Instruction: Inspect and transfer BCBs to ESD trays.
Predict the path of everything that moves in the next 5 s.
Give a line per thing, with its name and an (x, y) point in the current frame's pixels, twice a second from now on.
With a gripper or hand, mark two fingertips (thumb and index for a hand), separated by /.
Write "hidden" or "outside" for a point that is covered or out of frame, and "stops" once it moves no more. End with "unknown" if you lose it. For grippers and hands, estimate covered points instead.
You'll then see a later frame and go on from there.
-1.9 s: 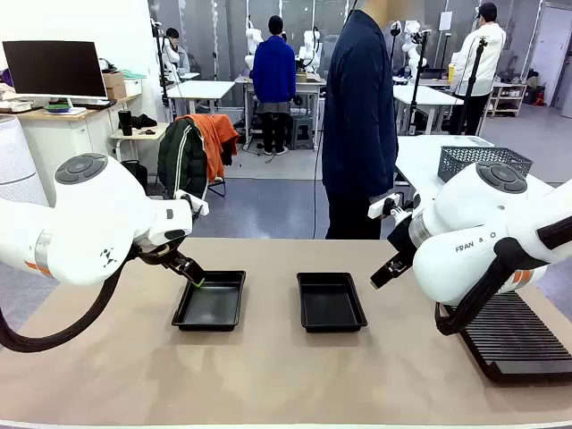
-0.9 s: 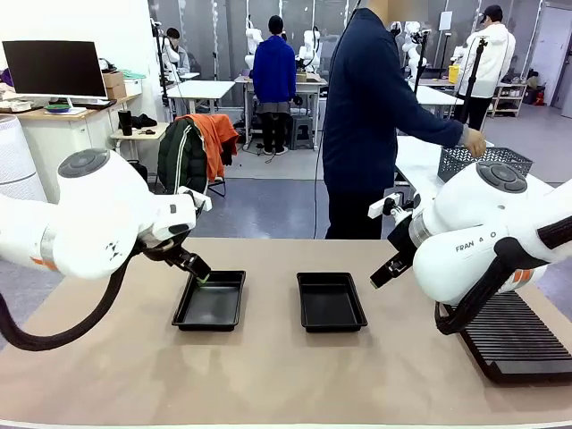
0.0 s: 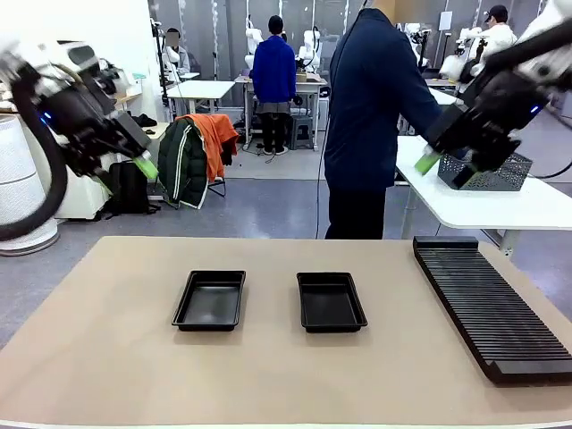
green circuit board: hidden (483, 141) (468, 129) (454, 116) (459, 116) (459, 115) (454, 118) (452, 117) (453, 115) (455, 117) (458, 118)
hand on the left: outside (492, 134)/(497, 140) (477, 120)/(481, 128) (461, 106)/(466, 116) (429, 134)/(430, 139) (423, 132)/(423, 137) (437, 123)/(436, 128) (451, 116)/(450, 122) (460, 115)/(459, 121) (460, 116)/(460, 122) (462, 116)/(464, 122)
hand on the right: outside outside outside (451, 109)/(463, 102) (446, 119)/(470, 101) (446, 119)/(471, 101) (443, 117)/(459, 110) (442, 115)/(451, 114) stops
robot's left gripper: (151, 176)/(116, 189) (115, 131)/(84, 159) (98, 118)/(69, 151) (96, 117)/(68, 150) (96, 117)/(67, 150) (96, 117)/(67, 150) (96, 117)/(67, 150) (88, 113)/(57, 146) (85, 95)/(43, 126) (86, 95)/(39, 122) (89, 90)/(40, 112)
robot's right gripper: (456, 186)/(421, 172) (516, 165)/(482, 134) (546, 142)/(516, 107) (564, 105)/(534, 68) outside outside stops

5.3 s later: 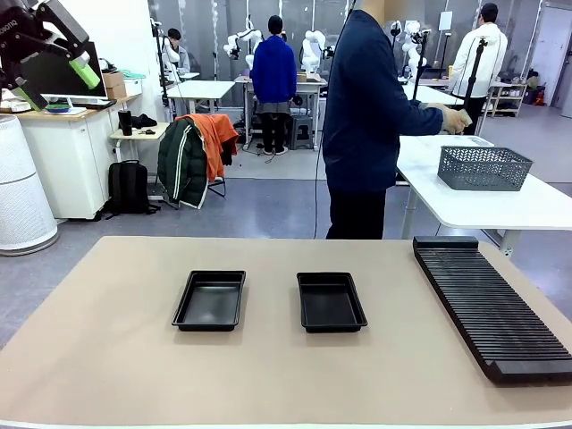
green circuit board: (459, 119) (468, 111) (468, 112) (467, 114) hidden hidden hidden hidden (466, 240) (470, 272) (471, 274)
hand on the left: (464, 115)/(467, 122) (468, 107)/(470, 119) (465, 110)/(469, 118) (459, 110)/(463, 118) (446, 108)/(448, 116) (433, 107)/(434, 115) (388, 136)/(393, 140) (335, 173)/(345, 173) (291, 203)/(306, 200) (288, 206)/(305, 204) (281, 218)/(295, 215)
hand on the right: (443, 114)/(451, 113) (431, 116)/(438, 114) outside outside outside (420, 105)/(429, 102) (435, 138)/(444, 138) (455, 179)/(462, 182) (472, 226)/(476, 232) (478, 260)/(479, 265) (468, 220)/(477, 228)

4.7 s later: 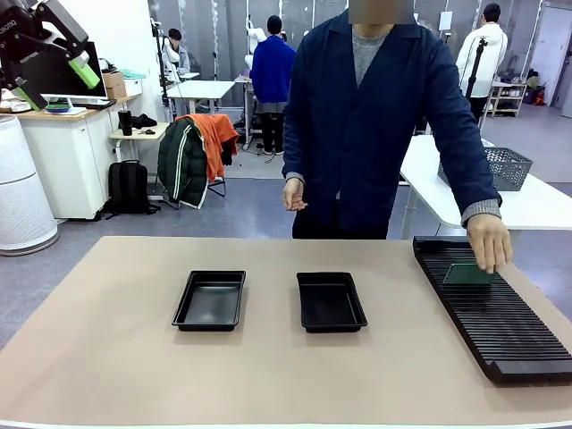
green circuit board: hidden hidden hidden hidden hidden hidden hidden hidden (475, 122) (464, 113) (467, 112)
hand on the left: (289, 207)/(307, 205) (276, 224)/(287, 223) (288, 237)/(285, 242) (359, 209)/(356, 216) (442, 137)/(442, 142) (457, 144)/(457, 151) (473, 152)/(472, 160) (487, 149)/(485, 158) (489, 111)/(488, 121) (470, 108)/(472, 115) (459, 117)/(460, 123)
hand on the right: (481, 263)/(483, 269) (459, 192)/(473, 201) (384, 196)/(383, 199) (384, 187)/(380, 192) outside outside outside outside outside (456, 107)/(469, 100) (456, 110)/(473, 98)
robot's right gripper: outside outside outside outside/(546, 109) (537, 167)/(528, 180) (508, 205)/(519, 223) (489, 232)/(506, 252) (477, 248)/(494, 270) (467, 255)/(483, 279) (465, 258)/(477, 280) (467, 264)/(475, 278)

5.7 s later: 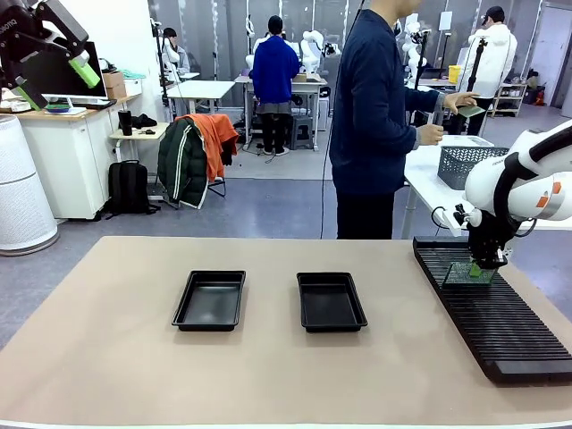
green circuit board: (470, 273) (470, 273) (470, 273) (472, 267) (486, 239) (511, 192) (534, 149) (540, 137) (542, 131) (531, 132) (468, 158)
green circuit board: (471, 111) (472, 109) (463, 122) (465, 118) (467, 116) (466, 117) (467, 119) (470, 116) (473, 113) (476, 110) hidden
hand on the left: (442, 129)/(442, 134) (444, 129)/(444, 135) (460, 120)/(459, 125) (473, 117)/(470, 123) (476, 116)/(473, 122) (472, 117)/(471, 123) (473, 115)/(474, 121) (473, 112)/(476, 119) (471, 108)/(477, 116) (470, 105)/(478, 114) outside
hand on the right: (456, 114)/(478, 95) (457, 113)/(478, 95) (457, 119)/(467, 118) (457, 114)/(467, 114) (458, 114)/(468, 113) (456, 114)/(466, 114) outside outside outside outside outside
robot's right gripper: (472, 272)/(473, 273) (473, 272)/(473, 273) (473, 272)/(473, 273) (474, 269)/(474, 270) (485, 242)/(485, 243) (509, 196)/(509, 197) (537, 149)/(537, 149) (550, 127)/(550, 128) (549, 128)/(549, 128) (549, 128)/(549, 128) (515, 139)/(515, 139)

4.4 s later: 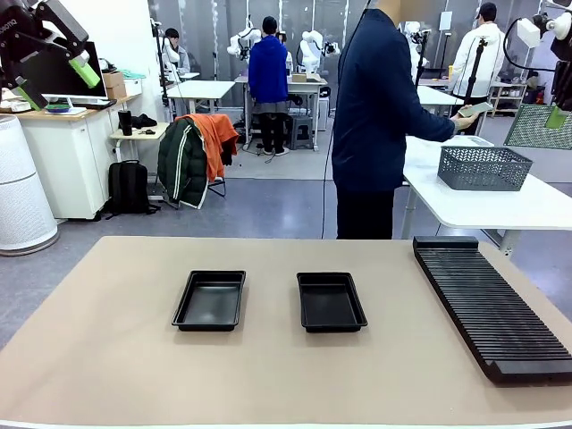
green circuit board: (543, 127) (481, 153) (418, 179) (354, 207) (285, 241) (228, 270) (219, 282) (209, 294) (206, 298) stops
green circuit board: (476, 110) hidden hidden hidden hidden (456, 198) (472, 239) (488, 280) (491, 290) (491, 293) (492, 295)
hand on the left: (470, 105)/(478, 114) outside outside outside outside outside outside (305, 208)/(316, 206) (301, 209)/(312, 208) (296, 211)/(306, 211) outside
hand on the right: outside outside outside outside outside (460, 187)/(466, 194) (478, 226)/(482, 232) (495, 265)/(497, 271) (500, 264)/(503, 271) (503, 254)/(506, 260) outside
robot's right gripper: (549, 128)/(549, 128) (531, 133)/(531, 134) (439, 163)/(439, 163) (355, 208)/(354, 208) (276, 245)/(276, 244) (228, 267)/(227, 266) (205, 276)/(204, 275) (210, 289)/(209, 289) (212, 291)/(212, 290) (212, 293)/(210, 291) (215, 298)/(207, 292)

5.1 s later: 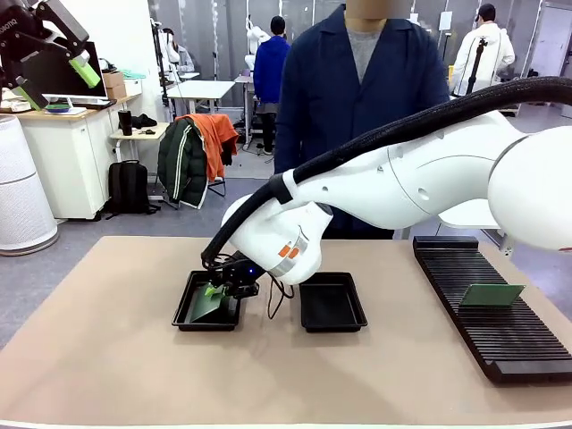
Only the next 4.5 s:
hand on the left: outside outside (323, 236)/(317, 241) outside outside outside outside (505, 162)/(493, 167) (491, 142)/(484, 147) (468, 108)/(469, 114)
robot's left gripper: (93, 83)/(46, 105) (93, 83)/(46, 105) (93, 83)/(46, 105) (93, 84)/(46, 105) (93, 83)/(46, 105) (93, 83)/(46, 105) (93, 83)/(46, 105) (93, 83)/(46, 105) (114, 118)/(68, 135) (151, 199)/(106, 206)
robot's right gripper: (217, 297)/(208, 291) (234, 290)/(213, 281) (251, 275)/(217, 267) (259, 261)/(218, 255) (263, 253)/(221, 247) (261, 256)/(220, 250) (262, 256)/(220, 250) (262, 256)/(220, 250) (263, 243)/(221, 233) (290, 232)/(251, 210)

